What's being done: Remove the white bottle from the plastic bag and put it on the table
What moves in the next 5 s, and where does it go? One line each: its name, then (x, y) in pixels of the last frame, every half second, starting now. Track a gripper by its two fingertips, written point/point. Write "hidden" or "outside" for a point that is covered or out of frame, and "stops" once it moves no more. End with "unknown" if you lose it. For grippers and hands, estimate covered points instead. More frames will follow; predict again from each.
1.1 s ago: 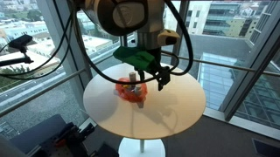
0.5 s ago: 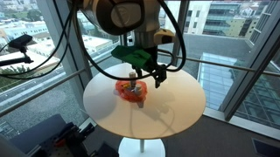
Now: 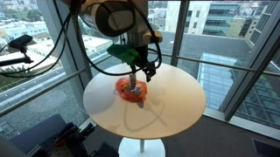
white bottle: (138, 92) (138, 92) (138, 92) (138, 92) (138, 92) (138, 92) (138, 92) (138, 92) (139, 90) (139, 87) (138, 84)
gripper: (148, 81)/(135, 74) (144, 84)/(135, 75) (145, 86)/(136, 77) (145, 88)/(136, 80) (141, 90)/(132, 83) (143, 89)/(133, 82) (144, 90)/(135, 83) (143, 90)/(138, 85) (144, 88)/(140, 85) (145, 82)/(141, 79) (141, 78)/(137, 75)

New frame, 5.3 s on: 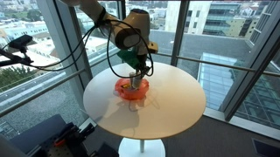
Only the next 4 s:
white bottle: (137, 81) (146, 85) (154, 89) (153, 96) (153, 103) (153, 107) stops
gripper: (142, 77)/(138, 74) (148, 80)/(143, 76) (159, 86)/(155, 81) (162, 95)/(158, 91) (159, 103)/(155, 98) (160, 100)/(151, 91) (153, 92)/(142, 83) (150, 83)/(137, 76) (144, 71)/(131, 65)

